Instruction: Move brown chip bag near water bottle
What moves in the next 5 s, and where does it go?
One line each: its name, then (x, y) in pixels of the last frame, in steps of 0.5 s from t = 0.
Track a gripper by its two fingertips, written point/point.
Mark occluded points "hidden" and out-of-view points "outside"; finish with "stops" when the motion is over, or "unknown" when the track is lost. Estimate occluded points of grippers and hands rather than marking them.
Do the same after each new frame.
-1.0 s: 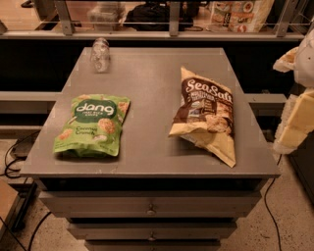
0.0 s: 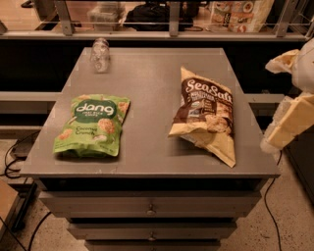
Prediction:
brown chip bag: (206, 114) (206, 114) (206, 114) (206, 114) (206, 114) (206, 114) (206, 114) (205, 113) (202, 110) (196, 94) (196, 82)
robot gripper: (267, 148)/(267, 67) (256, 138)/(259, 59) (254, 138)/(257, 59) (239, 136)/(249, 66) (222, 134)/(238, 72) (209, 140)/(229, 83) (199, 147)/(219, 95) (197, 137)/(211, 100) (194, 127)/(204, 102) (196, 104)/(201, 89) (197, 91)/(202, 76)

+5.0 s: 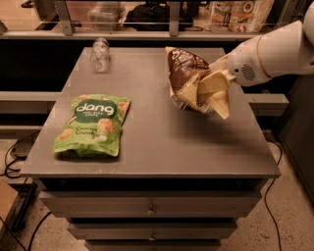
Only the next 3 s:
brown chip bag: (196, 82) (190, 78) (177, 61) (159, 52) (146, 50) (139, 53) (137, 54)
robot gripper: (197, 91)/(202, 76) (192, 87)/(196, 73) (180, 67)/(184, 56) (162, 56)/(167, 46) (149, 52)/(153, 43) (140, 56)/(144, 47) (137, 57)/(141, 49)

